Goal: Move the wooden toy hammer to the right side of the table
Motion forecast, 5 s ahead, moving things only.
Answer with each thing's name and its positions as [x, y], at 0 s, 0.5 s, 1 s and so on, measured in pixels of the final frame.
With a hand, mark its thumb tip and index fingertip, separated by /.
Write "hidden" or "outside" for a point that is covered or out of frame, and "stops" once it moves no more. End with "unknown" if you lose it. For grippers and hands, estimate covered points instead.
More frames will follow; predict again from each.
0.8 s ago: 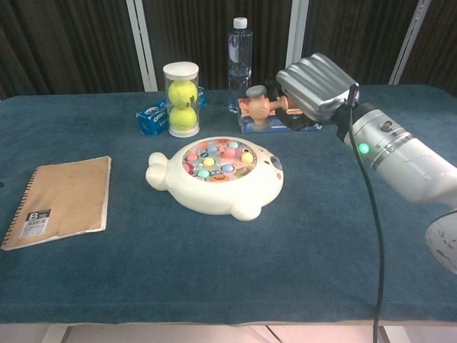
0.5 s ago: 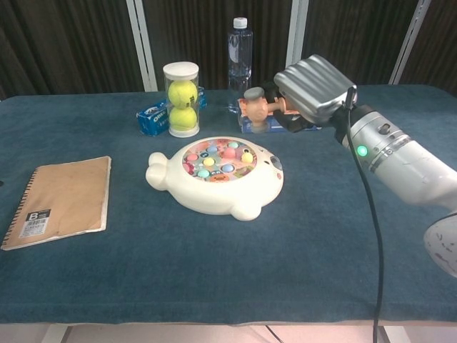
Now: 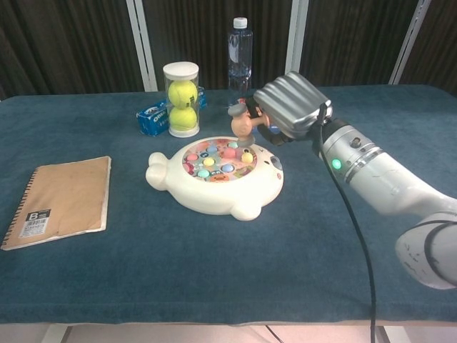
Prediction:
wooden toy hammer: [256, 122] [239, 128] [241, 131] [258, 110] [263, 121] [262, 131] [286, 119] [327, 128] [347, 152] [350, 162] [356, 166]
right robot hand: [260, 126]/[254, 115] [244, 131]/[237, 120] [246, 134]/[239, 124] [263, 114]/[257, 103] [268, 125]/[262, 113] [267, 135]/[261, 123] [291, 123]/[285, 111] [331, 133]/[326, 121] [349, 157]/[344, 145] [352, 167]/[347, 155] [358, 171]/[352, 159]

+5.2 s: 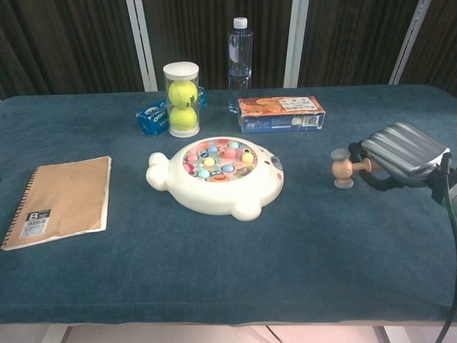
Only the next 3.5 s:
wooden toy hammer: [359, 167] [364, 171] [373, 171] [380, 170] [382, 169] [386, 173] stops
right robot hand: [361, 172]/[355, 160] [367, 177]/[360, 164] [376, 177]/[370, 163] [382, 177]/[375, 161] [385, 176]/[376, 159] [393, 191]/[361, 144] [399, 191]/[367, 133] [418, 188]/[393, 116]

